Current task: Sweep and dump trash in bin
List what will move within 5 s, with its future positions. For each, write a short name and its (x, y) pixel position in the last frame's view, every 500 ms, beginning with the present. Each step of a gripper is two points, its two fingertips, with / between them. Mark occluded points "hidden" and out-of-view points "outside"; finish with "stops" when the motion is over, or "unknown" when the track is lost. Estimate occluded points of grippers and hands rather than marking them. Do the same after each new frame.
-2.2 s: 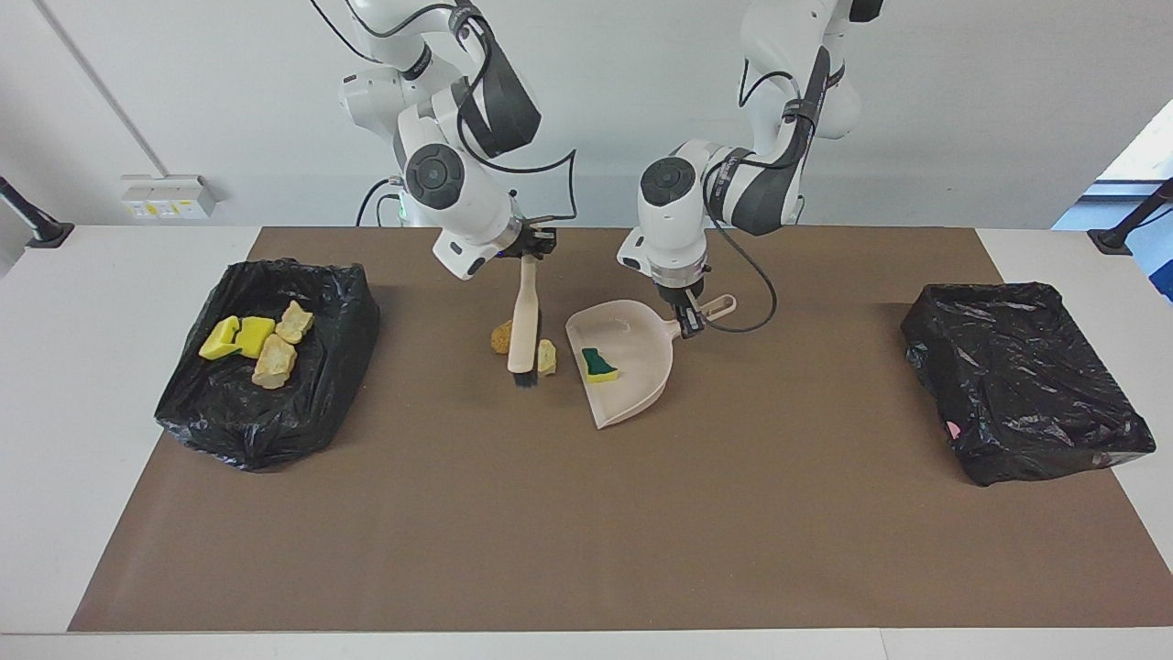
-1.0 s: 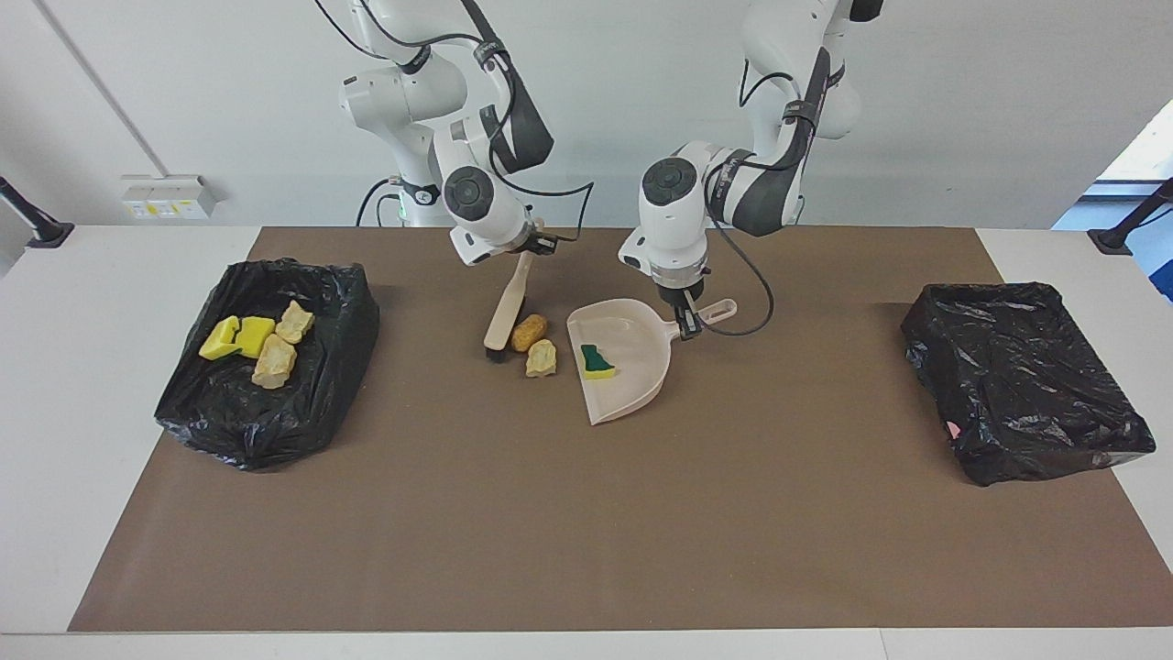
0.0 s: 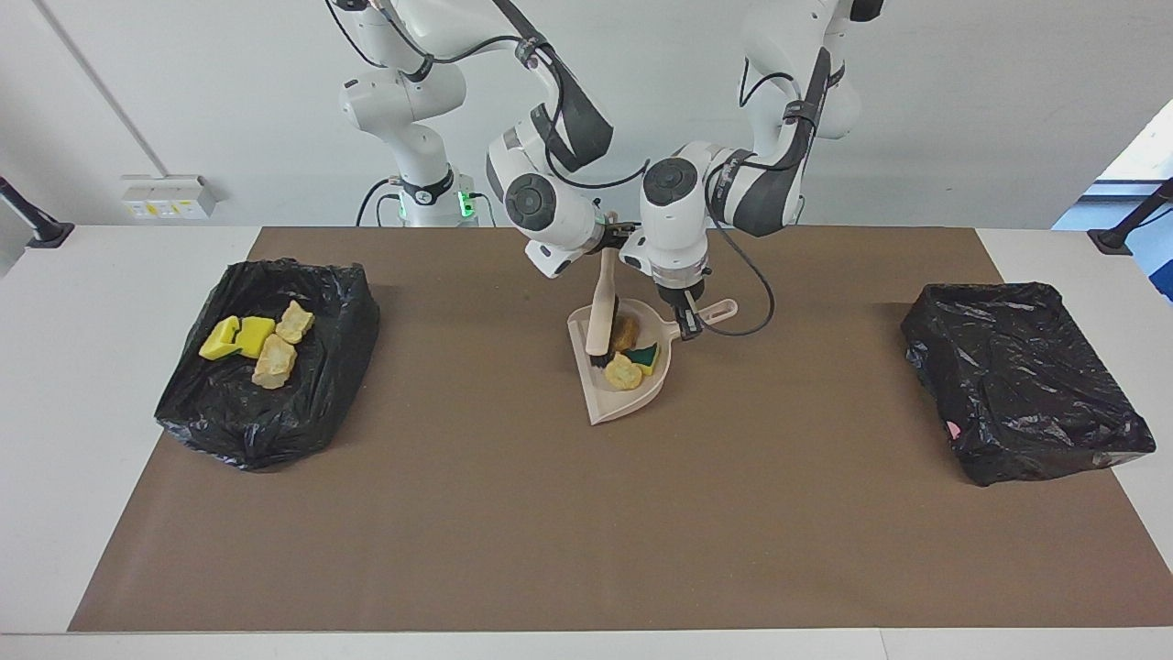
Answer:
beige hand brush with black bristles: (603, 306) (594, 303) (558, 300) (543, 303) (567, 290) (590, 275) stops
beige dustpan: (627, 356) (627, 356) (636, 357) (654, 367) (705, 367) (818, 353) (924, 329) (999, 319) (1054, 331) (1086, 335) (1095, 331)
brown oval bread roll: (625, 334) (625, 335) (632, 338) (650, 347) (701, 347) (810, 329) (915, 305) (986, 294) (1038, 307) (1041, 319) (998, 331)
yellowish pastry piece: (623, 372) (616, 376) (612, 373) (629, 382) (682, 382) (802, 370) (913, 346) (991, 334) (1040, 347) (1049, 360) (1022, 373)
green and yellow sponge piece: (642, 359) (640, 361) (645, 368) (662, 378) (717, 380) (833, 362) (943, 337) (1019, 327) (1072, 337) (1089, 343) (1071, 343)
robot's left gripper: (681, 325)/(686, 338) (682, 325)/(687, 339) (690, 334)/(694, 348) (710, 348)/(713, 363) (767, 346)/(772, 361) (893, 320)/(903, 335) (1001, 292)/(1014, 308) (1072, 278)/(1088, 293) (1138, 293)/(1153, 308) outside outside
robot's right gripper: (606, 246)/(619, 245) (590, 241)/(603, 239) (538, 242)/(552, 239) (530, 245)/(544, 244) (567, 232)/(581, 233) (587, 222)/(599, 223) (592, 229)/(604, 230) (591, 233)/(603, 234) (590, 235)/(606, 236) (585, 236)/(627, 236) (560, 272)/(608, 272)

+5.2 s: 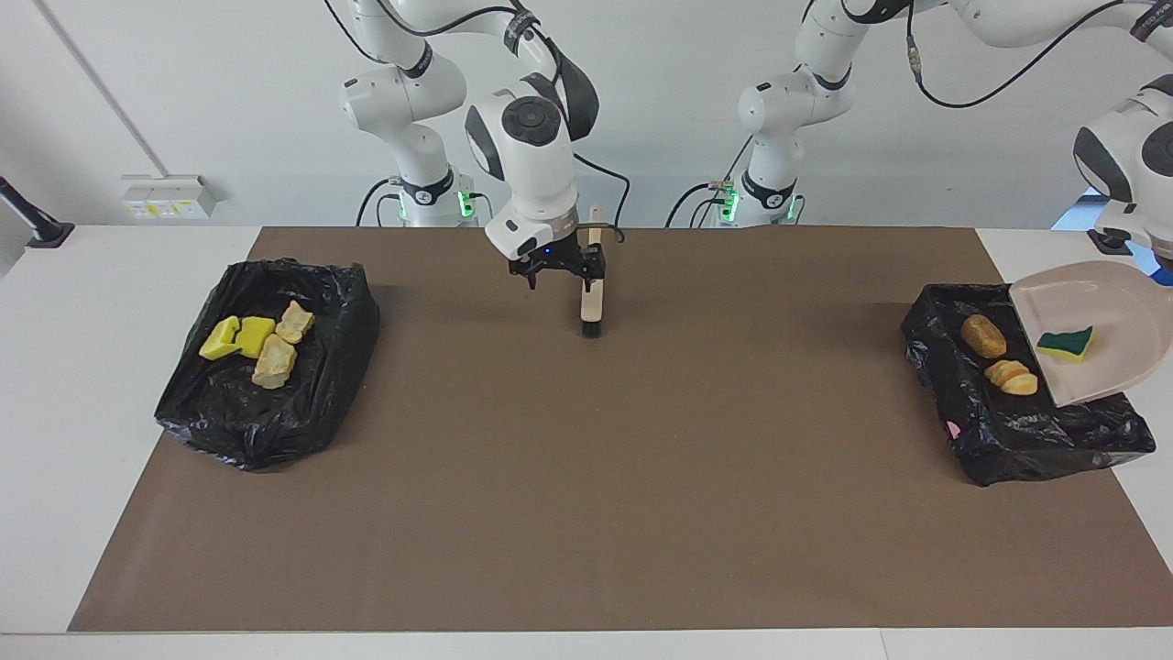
beige dustpan: (1098, 330) (1114, 304) (1122, 301) (1117, 305) (1068, 312) (980, 341) (876, 372) (768, 406) (688, 424) (624, 428) (584, 436)
yellowish pastry piece: (1012, 378) (1014, 412) stops
green and yellow sponge piece: (1065, 343) (1085, 326) (1090, 323) (1037, 354) (1028, 359) stops
robot's left gripper: outside outside outside outside (1164, 239)/outside (1052, 274)/(1069, 290) (935, 303)/(953, 315) (790, 334)/(809, 342) (691, 356)/(709, 359) (620, 359)/(639, 361) (581, 373)/(599, 374)
robot's right gripper: (537, 286)/(587, 288) (432, 302)/(490, 304) (321, 264)/(384, 264) (278, 220)/(345, 223) (254, 191)/(324, 192) stops

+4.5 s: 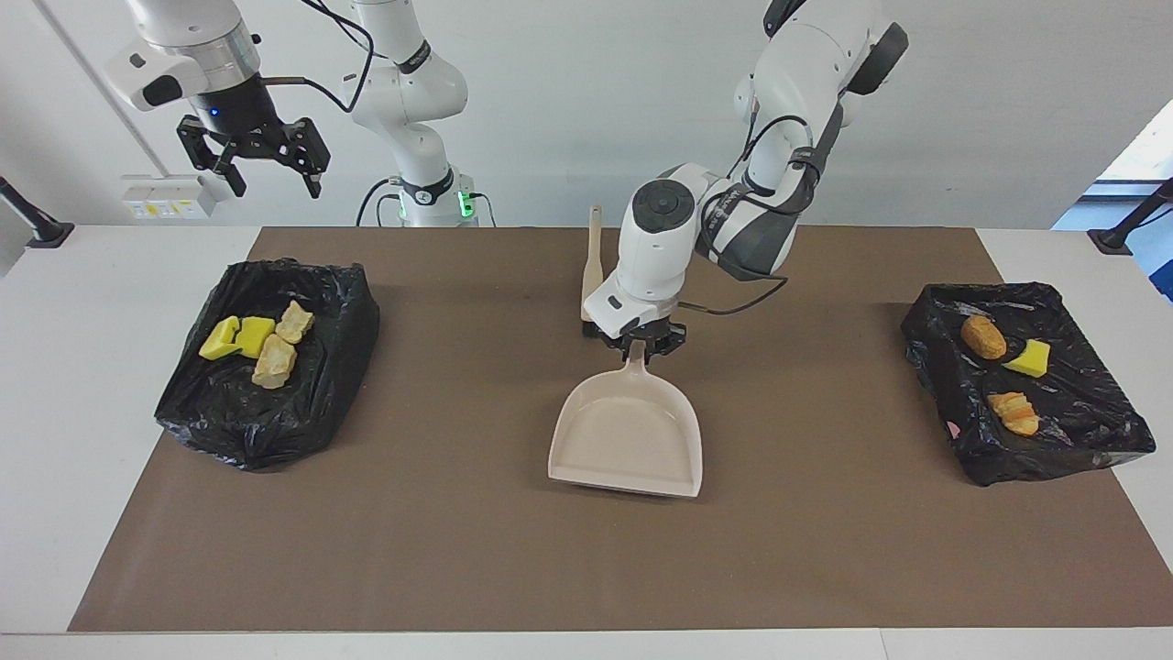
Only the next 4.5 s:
beige dustpan: (627, 427) (585, 436) stops
robot's left gripper: (625, 358)/(644, 361) (581, 372)/(599, 374) (574, 371)/(598, 373) (574, 367)/(625, 370) (662, 351)/(718, 344) (821, 292)/(885, 294) (901, 239)/(967, 242) (906, 209)/(973, 212) stops

